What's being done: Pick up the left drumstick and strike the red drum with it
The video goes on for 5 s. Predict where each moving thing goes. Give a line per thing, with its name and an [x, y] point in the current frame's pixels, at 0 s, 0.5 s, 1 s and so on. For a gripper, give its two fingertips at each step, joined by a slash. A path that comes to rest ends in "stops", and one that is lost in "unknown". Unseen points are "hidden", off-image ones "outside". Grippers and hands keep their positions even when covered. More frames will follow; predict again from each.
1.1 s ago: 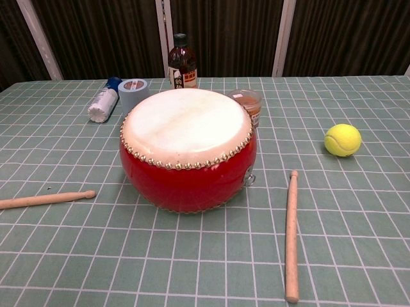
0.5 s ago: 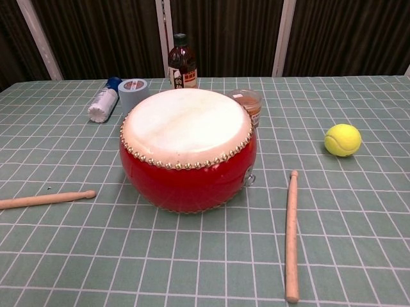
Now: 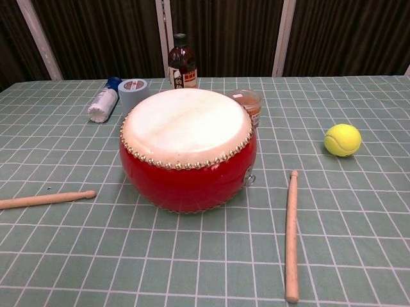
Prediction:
wooden drumstick: [37, 200] [37, 200] [37, 200] [37, 200] [37, 200] [39, 200] [44, 155] [59, 56] [95, 55] [88, 105] hidden
black robot gripper: outside outside outside [1, 195]/[0, 215] [3, 200]/[0, 216] [5, 198]/[0, 211] [8, 149]/[1, 163] [20, 56]/[14, 73] [60, 56]/[53, 72] [62, 106]/[54, 121] outside

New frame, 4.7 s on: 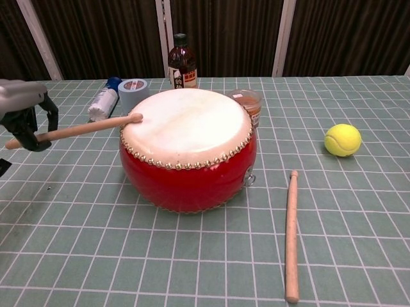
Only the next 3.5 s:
wooden drumstick: [74, 131] hidden hidden [84, 106] [71, 107] [35, 148] [56, 210] [56, 212]
black robot gripper: [51, 132]/[44, 146] outside outside [63, 96]/[51, 109] [40, 95]/[31, 109] [13, 142]/[5, 157] [2, 139]/[0, 168] outside

